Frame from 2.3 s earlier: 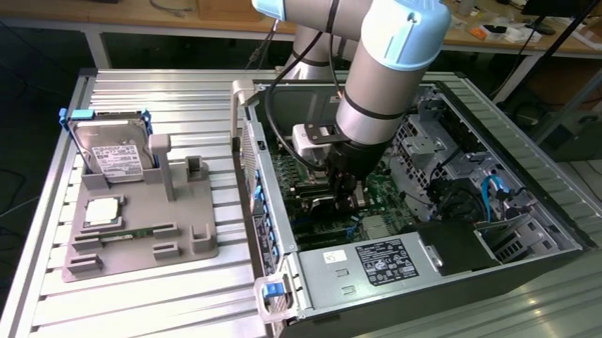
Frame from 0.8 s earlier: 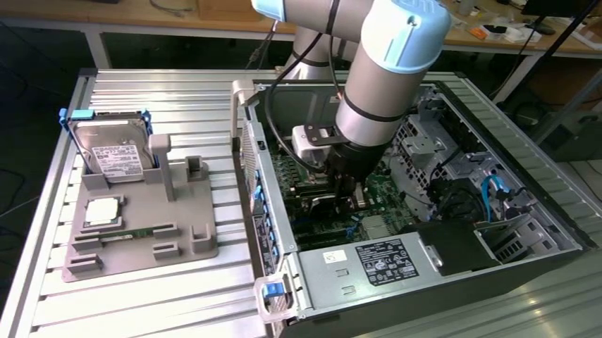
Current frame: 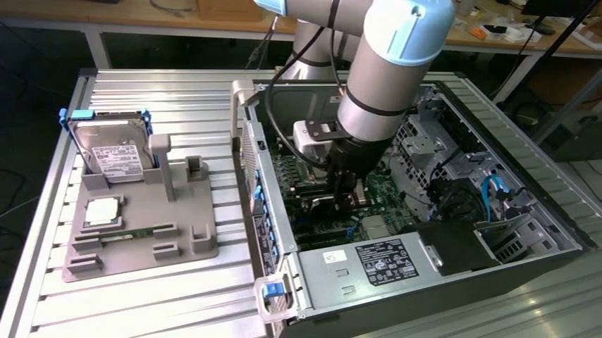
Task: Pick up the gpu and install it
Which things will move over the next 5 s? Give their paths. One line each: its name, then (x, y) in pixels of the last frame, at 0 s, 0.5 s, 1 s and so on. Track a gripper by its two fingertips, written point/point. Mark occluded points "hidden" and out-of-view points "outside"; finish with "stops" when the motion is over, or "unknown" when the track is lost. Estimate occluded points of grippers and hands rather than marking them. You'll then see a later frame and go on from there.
gripper: (330, 196)/(335, 211) (331, 192)/(337, 207) (333, 188)/(339, 204) (334, 186)/(340, 202) (336, 192)/(338, 196) (337, 194)/(337, 194) stops

